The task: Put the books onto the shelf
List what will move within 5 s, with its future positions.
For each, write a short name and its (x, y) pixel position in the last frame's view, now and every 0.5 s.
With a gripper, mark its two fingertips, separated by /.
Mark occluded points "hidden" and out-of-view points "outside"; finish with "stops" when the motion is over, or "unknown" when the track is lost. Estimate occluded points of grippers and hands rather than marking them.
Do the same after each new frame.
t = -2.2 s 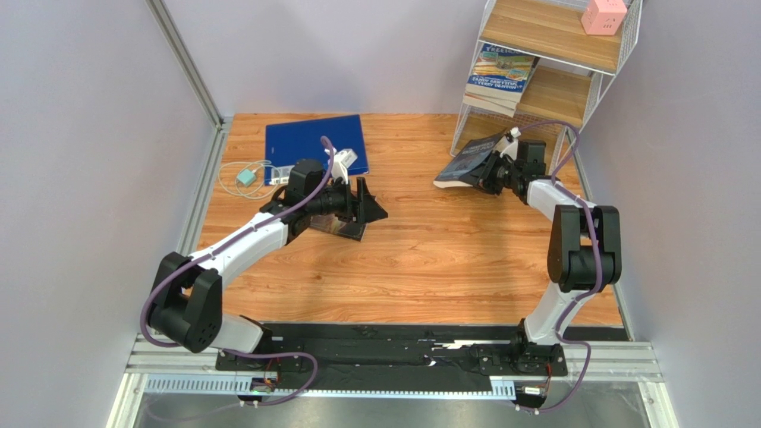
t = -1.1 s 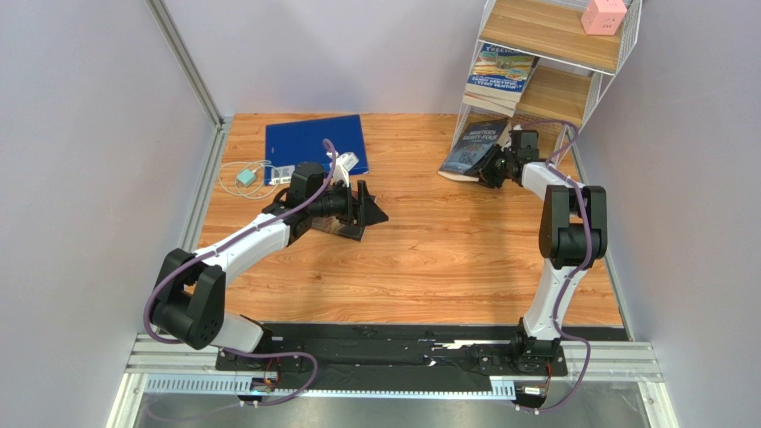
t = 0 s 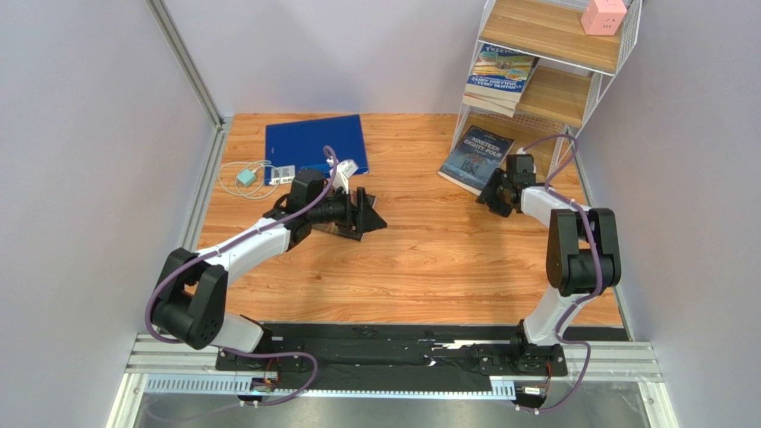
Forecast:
dark blue Nineteen Eighty-Four book: (476, 159) (476, 159) (476, 157) (477, 156) (477, 156) (477, 156) (477, 155) (479, 151) (486, 145) stops
robot's right gripper: (478, 201)/(489, 208) (474, 201)/(474, 201) (471, 192)/(471, 192) (477, 193)/(477, 193) (479, 190)/(479, 190) (481, 188)/(481, 188) (471, 191)/(471, 191) (469, 184)/(469, 184) (479, 178)/(479, 178) (482, 187)/(482, 187) (485, 187)/(485, 187)

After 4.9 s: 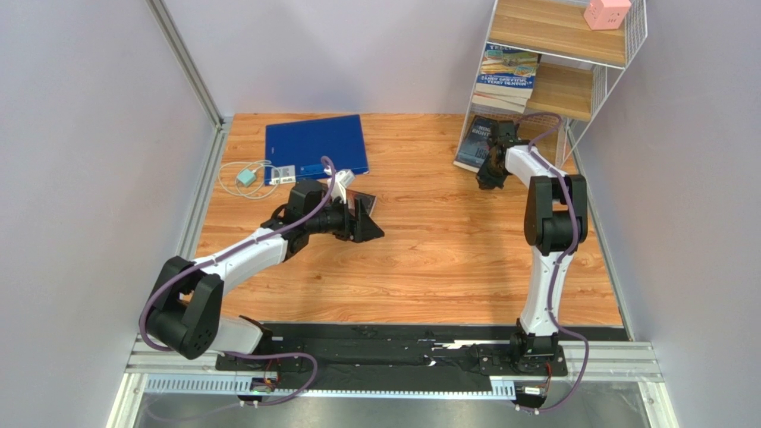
brown Three Days to See book: (338, 212) (338, 212) (338, 212) (338, 212) (338, 212) (338, 212) (338, 212) (336, 212) (327, 218) (324, 219) (313, 218)
robot's left gripper: (368, 229)/(384, 233) (368, 232)/(383, 236) (366, 234)/(382, 238) (366, 233)/(382, 237) (365, 234)/(381, 237) (332, 221)/(353, 216) (329, 242)/(329, 242) (323, 242)/(323, 242) (319, 230)/(319, 230) (292, 240)/(292, 240) (293, 239)/(293, 239)
robot's right gripper: (485, 188)/(485, 188) (481, 188)/(481, 188) (482, 185)/(482, 185) (491, 179)/(491, 179) (488, 186)/(488, 186) (429, 198)/(434, 200) (377, 183)/(390, 187) (357, 192)/(369, 194) (350, 213)/(359, 214) (348, 215)/(357, 216) (334, 214)/(341, 216)

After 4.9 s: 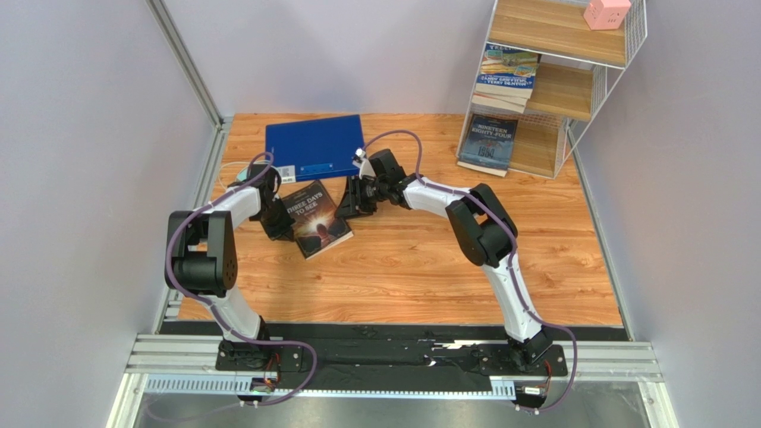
brown Three Days to See book: (313, 219) (312, 214) (315, 213) (327, 189) (328, 180) (329, 180) (336, 177) (360, 172) (364, 171) (393, 170) (458, 169)
robot's left gripper: (294, 239)/(294, 239) (295, 240)/(295, 240) (285, 244)/(301, 235) (299, 215)/(319, 204) (313, 196)/(321, 190) (320, 181)/(320, 181) (327, 183)/(327, 183) (348, 174)/(348, 174) (352, 174)/(352, 174) (323, 171)/(339, 170) (325, 196)/(341, 193)
robot's right gripper: (335, 216)/(343, 217) (319, 209)/(325, 210) (328, 213)/(328, 213) (354, 194)/(354, 194) (345, 184)/(345, 184) (357, 195)/(364, 197) (381, 200)/(390, 199) (379, 219)/(389, 215) (383, 212)/(383, 212) (405, 203)/(405, 203) (456, 194)/(456, 194)

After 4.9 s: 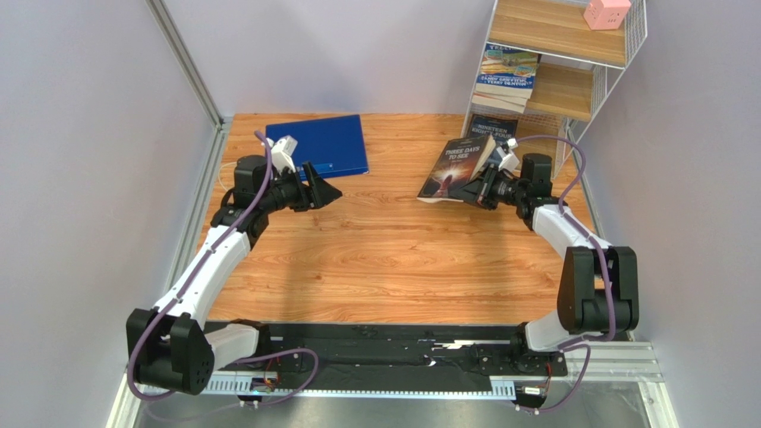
brown Three Days to See book: (457, 169) (468, 168) (480, 158) (486, 147) (482, 159) (482, 159) (482, 157) (484, 152) stops
robot's left gripper: (325, 194)/(341, 192) (327, 199)/(342, 197) (328, 204)/(343, 202) (329, 207)/(344, 205) (330, 209)/(345, 208) (330, 214)/(344, 212) (330, 215)/(344, 213) stops
robot's right gripper: (453, 194)/(453, 194) (465, 190)/(466, 190) (475, 178)/(475, 178) (487, 171)/(487, 171) (481, 169)/(502, 181) (486, 189)/(487, 189) (477, 198)/(477, 198) (488, 197)/(488, 197) (493, 194)/(493, 194) (476, 196)/(476, 196) (465, 189)/(465, 189)

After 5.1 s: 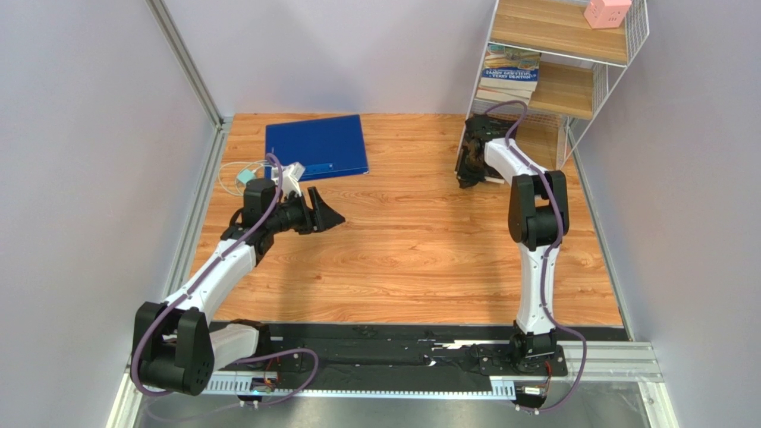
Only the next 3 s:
robot's left gripper: (330, 220)/(344, 218) (330, 220)/(344, 219) (329, 222)/(343, 221) (324, 223)/(339, 223) (317, 223)/(337, 223) (306, 220)/(331, 219) (298, 214)/(325, 215)
robot's right gripper: (465, 186)/(465, 186) (467, 183)/(467, 183) (468, 181)/(468, 181) (466, 182)/(466, 182) (461, 186)/(461, 186) (447, 210)/(465, 213) (460, 207)/(494, 210)

